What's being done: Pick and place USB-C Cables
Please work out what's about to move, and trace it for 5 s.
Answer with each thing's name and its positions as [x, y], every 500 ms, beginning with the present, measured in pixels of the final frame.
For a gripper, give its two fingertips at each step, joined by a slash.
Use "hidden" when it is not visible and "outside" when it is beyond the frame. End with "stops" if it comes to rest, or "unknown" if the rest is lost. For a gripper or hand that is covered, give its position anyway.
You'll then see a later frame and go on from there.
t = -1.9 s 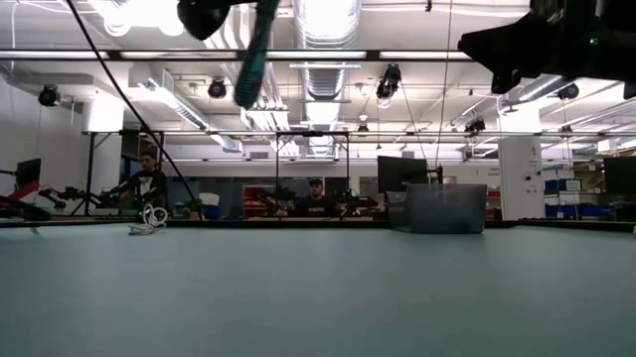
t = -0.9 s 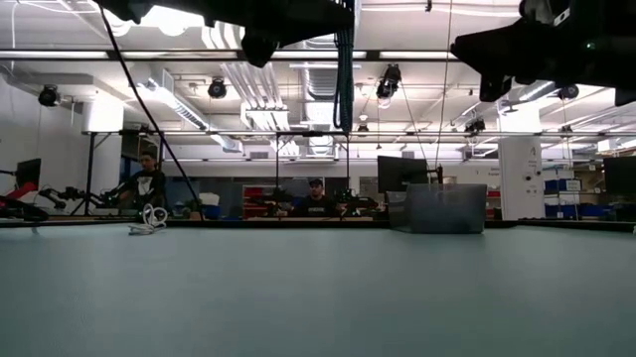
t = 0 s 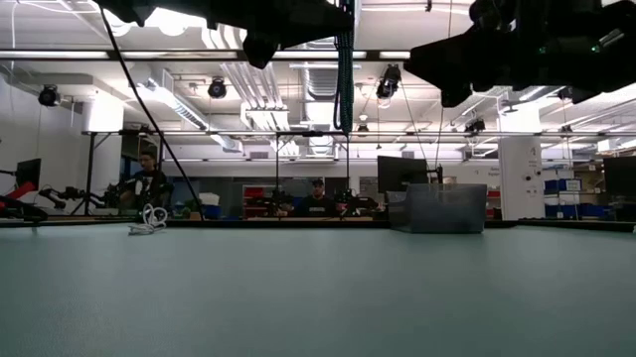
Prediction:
teal bundled USB-C cable: [344, 61] [344, 61] [344, 61] [344, 61] [344, 61] [349, 67] [364, 80] [378, 93] [408, 87] [427, 104] [428, 128]
robot's left gripper: [347, 24]/[347, 24] [347, 25]/[347, 24] [346, 25]/[347, 24] [346, 25]/[347, 24] [346, 26]/[346, 25] [343, 30]/[350, 18] [320, 38]/[326, 27] [288, 50]/[291, 43] [272, 38]/[275, 34] [249, 20]/[252, 11] [242, 21]/[244, 12]
robot's right gripper: [409, 54]/[403, 63] [371, 58]/[363, 70] [342, 47]/[334, 59] [337, 47]/[335, 51] [337, 50]/[336, 51] [337, 52]/[336, 53] [343, 70]/[343, 70] [365, 96]/[366, 97] [396, 89]/[396, 89] [419, 110]/[420, 110] [429, 137]/[429, 137]

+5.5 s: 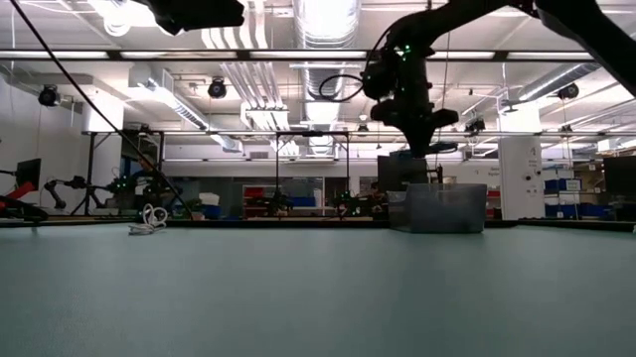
teal bundled USB-C cable: [424, 151] [428, 164] [430, 169] [433, 177] [433, 183] [432, 189] [431, 196] [431, 203] [431, 210] stops
robot's right gripper: [420, 158]/[421, 158] [426, 171]/[426, 171] [428, 176]/[428, 176] [431, 185]/[432, 185] [430, 191]/[430, 191] [431, 197]/[432, 196] [428, 205]/[429, 205] [430, 217]/[431, 217] [429, 222]/[430, 221] stops

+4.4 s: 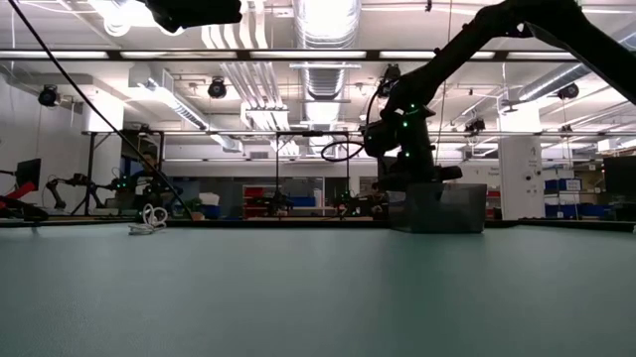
white bundled USB-C cable: [634, 230] [634, 230] [634, 230] [634, 230] [634, 230] [634, 230] [634, 230] [634, 230] [634, 230] [633, 229] [605, 203]
robot's right gripper: [428, 222]/[429, 221] [426, 222]/[431, 221] [420, 194]/[427, 193] [394, 137]/[402, 140] [405, 108]/[414, 113] [493, 132]/[502, 134] outside outside outside outside outside

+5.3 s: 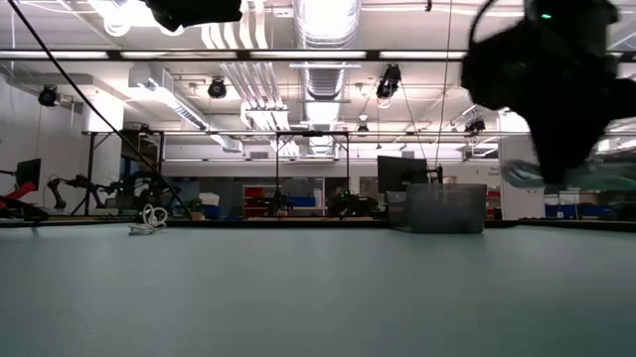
white bundled USB-C cable: [566, 176] [465, 140] [408, 130] [414, 144] [427, 161] [432, 181] [431, 198] [429, 204] hidden hidden hidden
robot's left gripper: [238, 13]/[239, 3] [238, 13]/[239, 3] [238, 13]/[239, 3] [238, 13]/[239, 3] [238, 12]/[239, 3] [238, 12]/[239, 3] [238, 13]/[239, 3] [238, 13]/[239, 3] [238, 13]/[239, 3] [235, 26]/[240, 15] [226, 64]/[236, 53]
robot's right gripper: [561, 182]/[565, 183] [433, 131]/[437, 133] [395, 132]/[398, 134] [405, 149]/[407, 149] [425, 167]/[428, 167] [431, 187]/[433, 187] [435, 206]/[437, 205] [436, 213]/[439, 212] [432, 210]/[438, 208] [405, 165]/[410, 165] [369, 118]/[373, 121]

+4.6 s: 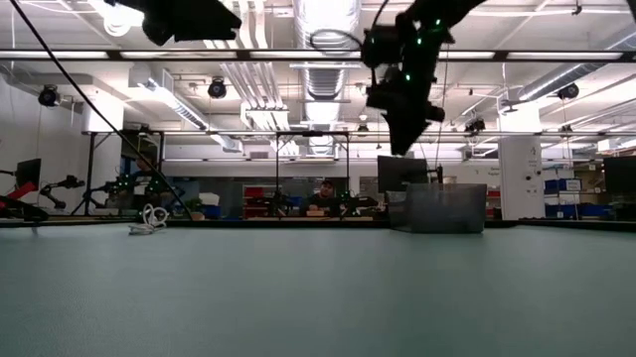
white bundled USB-C cable: [149, 220] [149, 220] [149, 220] [149, 220] [149, 221] [149, 222] [159, 215] [208, 176] [259, 131] [310, 73] [332, 54]
robot's left gripper: [233, 32]/[239, 22] [224, 74]/[236, 64] [191, 146]/[208, 141] [156, 206]/[175, 209] [145, 221]/[164, 227] [149, 230]/[161, 235] [153, 232]/[154, 233] [179, 205]/[179, 206] [262, 129]/[262, 129] [310, 69]/[310, 68] [328, 49]/[328, 48]
robot's right gripper: [395, 155]/[400, 156] [368, 114]/[372, 117] [376, 111]/[379, 115] [380, 116]/[382, 119] [381, 120]/[384, 123] [383, 124]/[386, 126] [384, 125]/[386, 127] [377, 122]/[379, 124] [377, 93]/[376, 96] [375, 61]/[373, 67] [367, 33]/[364, 49]

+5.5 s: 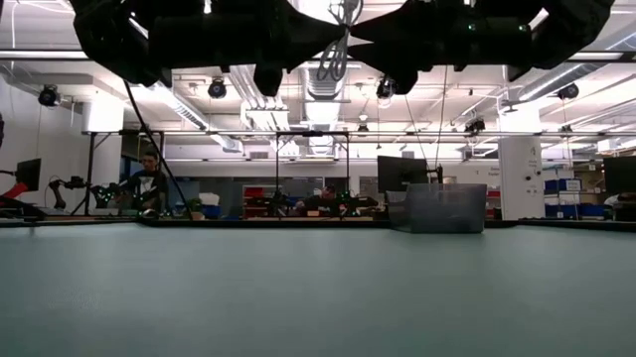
white bundled USB-C cable: [339, 36] [337, 40] [337, 39] [337, 38] [340, 35] [344, 36] [354, 53] [387, 75] [416, 122] [427, 160] [431, 184]
robot's left gripper: [336, 33]/[336, 33] [335, 37]/[335, 36] [335, 34]/[336, 33] [335, 36]/[335, 35] [332, 43]/[335, 31] [311, 51]/[313, 38] [304, 56]/[306, 42] [279, 46]/[279, 31] stops
robot's right gripper: [352, 32]/[349, 47] [345, 10]/[341, 27] [329, 18]/[327, 28] [328, 20]/[328, 24] [329, 20]/[328, 23] [333, 18]/[332, 20] [335, 46]/[335, 47] [372, 74]/[373, 75] [408, 128]/[408, 128] [424, 169]/[423, 169] [429, 192]/[428, 192]

